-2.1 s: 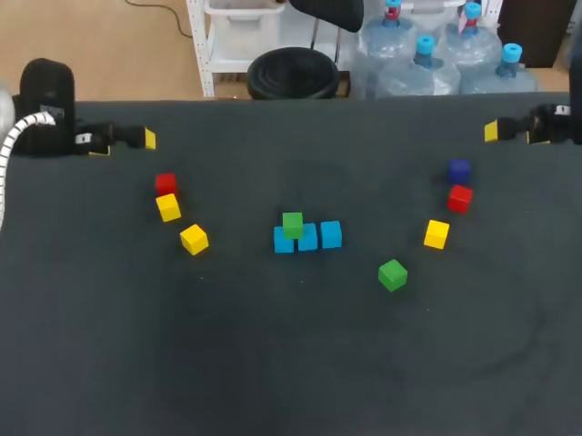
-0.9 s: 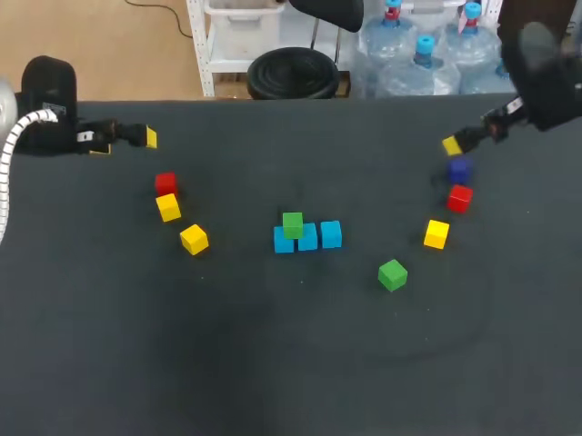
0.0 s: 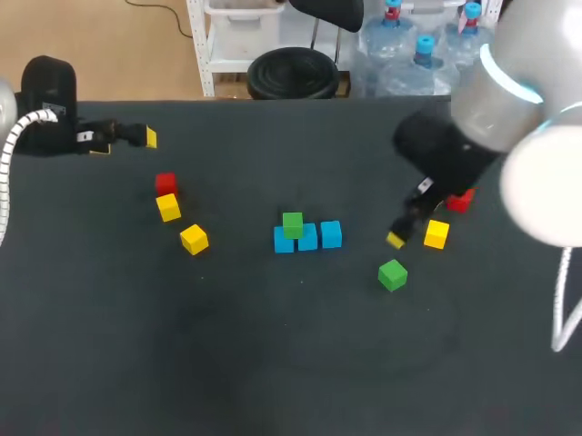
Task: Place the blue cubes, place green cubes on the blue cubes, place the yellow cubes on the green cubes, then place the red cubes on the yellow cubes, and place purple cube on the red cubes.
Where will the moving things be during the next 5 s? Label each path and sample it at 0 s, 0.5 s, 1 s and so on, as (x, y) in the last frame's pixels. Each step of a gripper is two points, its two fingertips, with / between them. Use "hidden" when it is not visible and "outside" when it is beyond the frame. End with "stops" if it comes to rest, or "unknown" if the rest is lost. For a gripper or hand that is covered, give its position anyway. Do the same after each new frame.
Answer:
green cube: (393, 275) (393, 275) (393, 275) (393, 275) (393, 275) (392, 272) (390, 267) (389, 261) (390, 248) (391, 235) (376, 228)
robot's right gripper: (398, 242)/(428, 210) (386, 271)/(416, 240) (384, 282)/(414, 254) (389, 279)/(404, 265) (379, 290)/(408, 261) (386, 288)/(405, 265) (392, 284)/(402, 271) (394, 263)/(399, 248) (399, 239)/(400, 225) (395, 236)/(397, 222) (379, 236)/(378, 221)

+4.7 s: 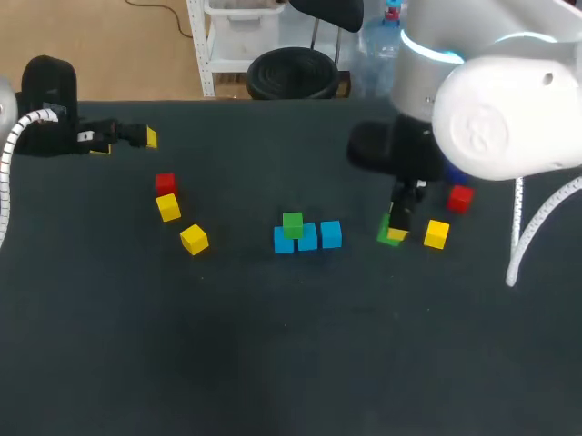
green cube: (392, 230) (366, 227) (340, 225) (329, 223) (326, 223) (324, 223) stops
robot's right gripper: (395, 236)/(397, 222) (360, 235)/(358, 219) (339, 229)/(335, 215) (332, 227)/(328, 214) (329, 225)/(325, 213) (329, 227)/(325, 215) (328, 228)/(324, 215) (329, 236)/(321, 209) (329, 234)/(322, 208) (325, 227)/(322, 215) (326, 227)/(322, 215)

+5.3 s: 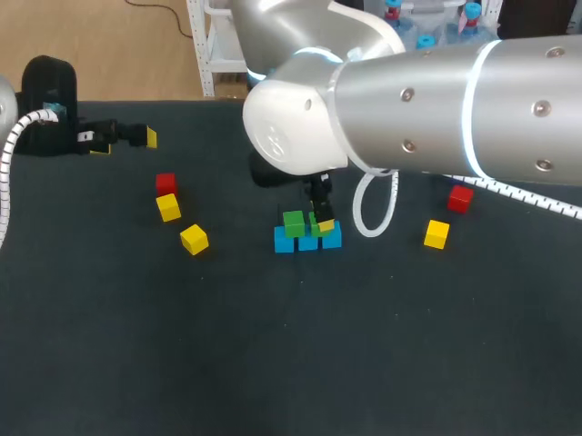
robot's right gripper: (327, 227)/(323, 215) (328, 227)/(324, 215) (329, 227)/(325, 215) (332, 237)/(323, 209) (334, 228)/(327, 191) (380, 222)/(380, 184) (425, 237)/(430, 199) (430, 246)/(434, 206) (427, 240)/(430, 198) (425, 242)/(428, 200) (410, 220)/(416, 177)

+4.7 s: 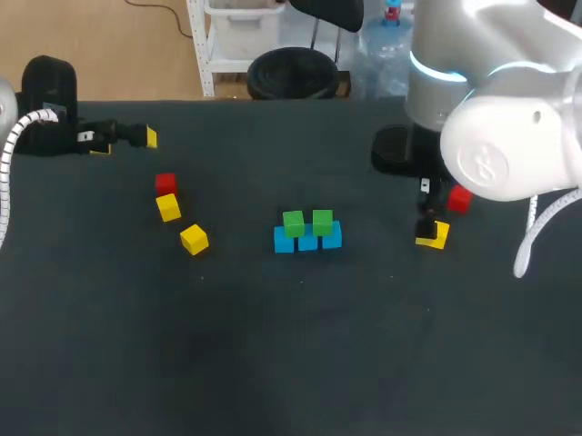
robot's left gripper: (108, 148)/(151, 142) (108, 148)/(151, 142) (108, 148)/(151, 142) (108, 148)/(151, 142) (108, 148)/(151, 142) (108, 148)/(151, 143) (146, 177)/(187, 186) (149, 207)/(187, 228) (172, 217)/(201, 241) (180, 222)/(202, 243) (187, 232)/(196, 241)
robot's right gripper: (425, 242)/(428, 200) (408, 204)/(419, 160) (414, 199)/(434, 151) (416, 202)/(439, 152) stops

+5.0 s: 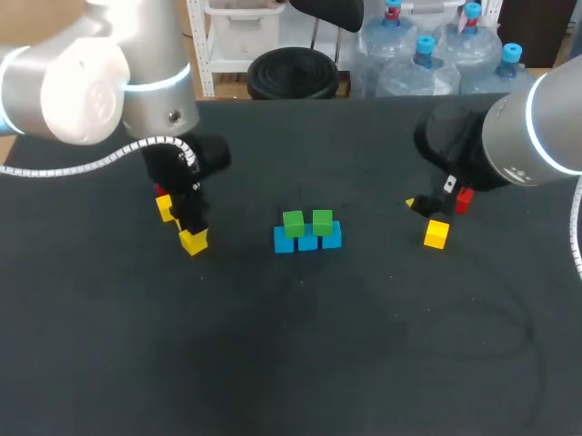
yellow cube: (193, 240) (218, 216) (242, 194) (260, 181) (269, 183) (297, 177) (302, 183) (306, 193) (309, 197) (309, 204) (308, 211)
robot's left gripper: (187, 232)/(196, 241) (203, 208)/(209, 218) (243, 183)/(244, 195) (256, 168)/(259, 178) (264, 176)/(266, 186) (302, 164)/(302, 174) (301, 171)/(304, 179) (309, 185)/(310, 194) (308, 185)/(310, 195) (311, 194)/(312, 206) (308, 202)/(309, 215)

